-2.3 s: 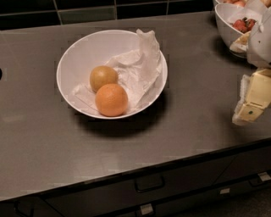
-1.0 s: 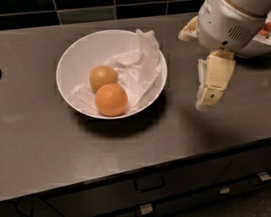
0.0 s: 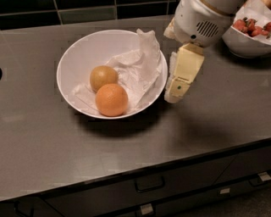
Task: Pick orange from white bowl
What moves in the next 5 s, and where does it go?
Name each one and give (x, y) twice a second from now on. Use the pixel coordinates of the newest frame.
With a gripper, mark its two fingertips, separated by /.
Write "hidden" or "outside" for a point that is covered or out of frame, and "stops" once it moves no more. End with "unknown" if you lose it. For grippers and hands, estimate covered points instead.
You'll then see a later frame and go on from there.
robot gripper: (170, 100)/(165, 34) (156, 97)/(153, 35) (147, 95)/(146, 35) (125, 98)/(135, 44) (109, 99)/(127, 50) (108, 99)/(126, 50) (105, 101)/(124, 54) (101, 105)/(123, 60) (99, 105)/(125, 63) (97, 106)/(127, 66) (93, 106)/(132, 66)

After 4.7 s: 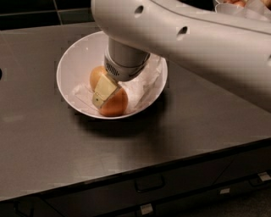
robot gripper: (97, 106)/(128, 67) (93, 105)/(132, 67) (91, 104)/(131, 68) (92, 105)/(130, 70) (93, 105)/(130, 72) (94, 105)/(127, 76) (97, 105)/(122, 81) (98, 105)/(122, 82) (98, 106)/(122, 83) (99, 106)/(123, 83) (91, 111)/(136, 80)

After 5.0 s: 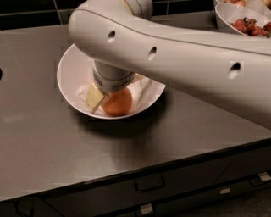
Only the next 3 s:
large orange: (116, 100) (116, 100) (116, 100) (119, 99) (118, 95) (115, 89) (112, 84)
robot gripper: (91, 111)/(136, 80) (93, 111)/(136, 83) (101, 111)/(129, 89) (104, 110)/(131, 88) (102, 106)/(130, 83) (98, 100)/(128, 77) (93, 95)/(126, 70)

